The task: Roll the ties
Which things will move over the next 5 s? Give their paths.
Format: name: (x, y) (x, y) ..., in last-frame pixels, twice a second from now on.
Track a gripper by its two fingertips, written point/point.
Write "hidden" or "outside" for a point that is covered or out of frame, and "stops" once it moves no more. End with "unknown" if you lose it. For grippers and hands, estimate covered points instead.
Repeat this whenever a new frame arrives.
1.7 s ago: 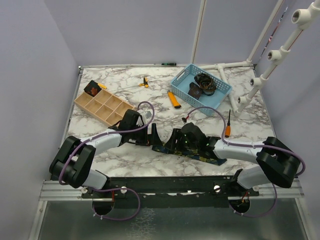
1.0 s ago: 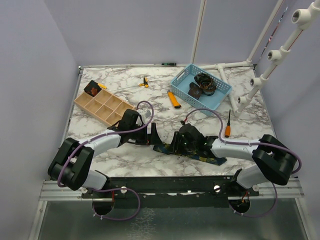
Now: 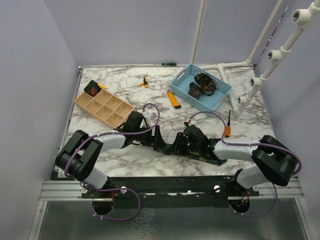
navy tie with yellow flowers: (190, 155) (190, 154) (188, 152) (177, 144) (169, 141) (168, 139) (170, 139) (172, 138) stops
robot's left gripper: (158, 145)/(166, 146) (160, 147)/(166, 147) (161, 147)/(164, 148) (152, 137)/(155, 137) (137, 135)/(141, 136) (140, 135)/(143, 136) (142, 135)/(148, 138) (143, 132)/(156, 138) (147, 130)/(162, 135) (131, 113)/(150, 112) (116, 125)/(133, 119)
robot's right gripper: (168, 151)/(173, 152) (168, 150)/(172, 151) (174, 147)/(179, 148) (191, 150)/(195, 151) (192, 153)/(196, 154) (192, 156)/(196, 157) (193, 157)/(197, 158) (193, 157)/(198, 158) (192, 157)/(199, 158) (182, 152)/(191, 152) (150, 137)/(160, 136)

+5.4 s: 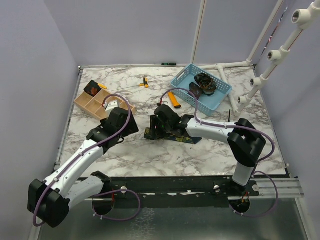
navy tie with yellow flowers: (173, 136) (174, 135) (177, 133) (178, 133) (178, 133) (179, 132) (182, 132) (181, 132) stops
robot's left gripper: (118, 131)/(135, 126) (123, 134)/(140, 129) (127, 138)/(142, 133) (134, 146)/(146, 141) (152, 140)/(152, 140) (161, 133)/(161, 133) (164, 134)/(164, 134) (155, 141)/(155, 141) (145, 114)/(159, 112) (150, 120)/(162, 119) (148, 122)/(160, 120)
robot's right gripper: (150, 134)/(160, 133) (158, 135)/(166, 134) (164, 130)/(172, 130) (163, 123)/(171, 123) (165, 115)/(168, 116) (161, 122)/(164, 122) (163, 123)/(165, 123) (171, 110)/(177, 110) (170, 131)/(177, 135) (168, 126)/(174, 129) (167, 125)/(173, 128)

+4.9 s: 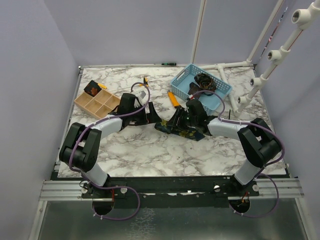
navy tie with yellow flowers: (179, 130) (179, 130) (179, 130) (180, 130) (182, 131) (183, 131) (179, 132) (171, 134) (166, 136) (163, 137) hidden
robot's left gripper: (149, 122)/(161, 120) (144, 123)/(155, 118) (147, 124)/(158, 121) (154, 125)/(164, 123) (163, 127)/(169, 127) (164, 129)/(168, 129) (159, 132)/(162, 132) (151, 133)/(156, 132) (147, 130)/(153, 131) (142, 130)/(147, 132) (145, 131)/(149, 133)
robot's right gripper: (167, 124)/(172, 127) (169, 126)/(176, 128) (171, 127)/(178, 128) (171, 127)/(177, 128) (171, 127)/(177, 129) (177, 124)/(183, 126) (190, 129)/(194, 130) (185, 135)/(189, 136) (183, 145)/(188, 146) (192, 144)/(198, 146) (197, 151)/(203, 153)

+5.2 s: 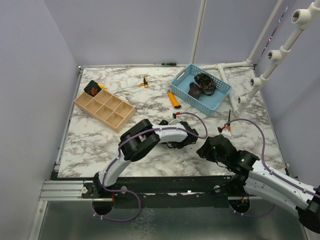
navy tie with yellow flowers: hidden hidden (167, 139) (166, 137) (164, 136) (165, 136) (165, 134) (165, 133) stops
robot's left gripper: (147, 132)/(152, 135) (147, 130)/(158, 137) (150, 128)/(164, 136) (143, 120)/(162, 123) (133, 129)/(149, 126) (134, 129)/(150, 126) (138, 131)/(154, 131) (146, 128)/(159, 127) (152, 131)/(164, 130) (158, 129)/(167, 128) (161, 130)/(165, 129)
robot's right gripper: (197, 151)/(203, 153) (198, 152)/(204, 154) (199, 152)/(205, 154) (186, 144)/(192, 144) (151, 134)/(155, 133) (155, 134)/(158, 134) (161, 133)/(165, 134) (166, 133)/(169, 134) stops

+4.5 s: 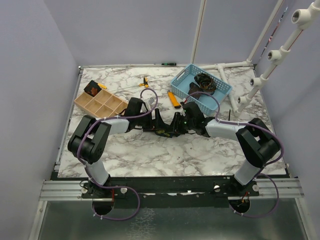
navy tie with yellow flowers: (166, 131) (166, 131) (166, 131) (164, 127) (142, 106) (128, 101) (123, 103) (123, 105) (131, 110) (136, 113) (137, 113)
wooden compartment tray: (105, 107) (105, 107) (105, 107) (105, 107) (105, 107) (105, 107) (108, 109) (113, 111) (137, 120) (149, 124) (154, 127)
rolled black tie with orange pattern: (93, 89) (93, 89) (93, 89) (93, 89) (93, 89) hidden hidden hidden (134, 101) (135, 103) (137, 106)
robot's left gripper: (158, 129)/(167, 128) (161, 130)/(165, 129) (162, 130)/(165, 129) (161, 128)/(163, 128) (140, 106)/(143, 105) (120, 102)/(124, 101) (118, 103)/(121, 101) (118, 107)/(122, 106) (126, 109)/(129, 108) (132, 114)/(135, 113) (132, 113)/(136, 113)
robot's right gripper: (167, 131)/(170, 132) (167, 132)/(170, 132) (167, 132)/(170, 132) (167, 126)/(176, 127) (162, 109)/(172, 110) (133, 106)/(143, 106) (128, 112)/(136, 112) (140, 115)/(145, 115) (170, 125)/(179, 125) (164, 134)/(174, 135) (168, 139)/(173, 140)

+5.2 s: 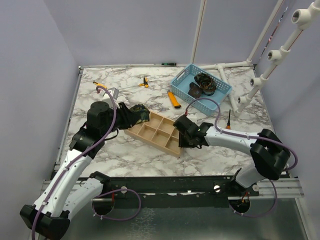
navy tie with yellow flowers: (140, 115) (151, 124) (153, 125) (154, 126) (155, 128) (157, 130) (160, 135) (165, 142) (167, 147) stops
wooden compartment tray: (158, 131) (173, 135) (178, 136) (179, 138) (180, 139) (181, 141) (183, 142) (186, 143) stops
rolled black tie with orange pattern: (139, 112) (153, 120) (157, 122) (158, 123) (159, 124) (160, 126) (162, 127) (165, 129) stops
robot's left gripper: (136, 116)/(139, 116) (148, 127)/(150, 128) (149, 125)/(151, 125) (150, 128)/(152, 128) (151, 130)/(153, 130) (151, 131)/(153, 131) (156, 137)/(158, 137) (164, 140)/(166, 139) (161, 144)/(164, 144) stops
robot's right gripper: (181, 144)/(186, 144) (203, 139)/(213, 142) (185, 141)/(196, 141) (188, 150)/(198, 149) (187, 141)/(197, 142) (174, 146)/(181, 145) (185, 149)/(190, 149) (190, 146)/(200, 146) (194, 151)/(203, 152) stops

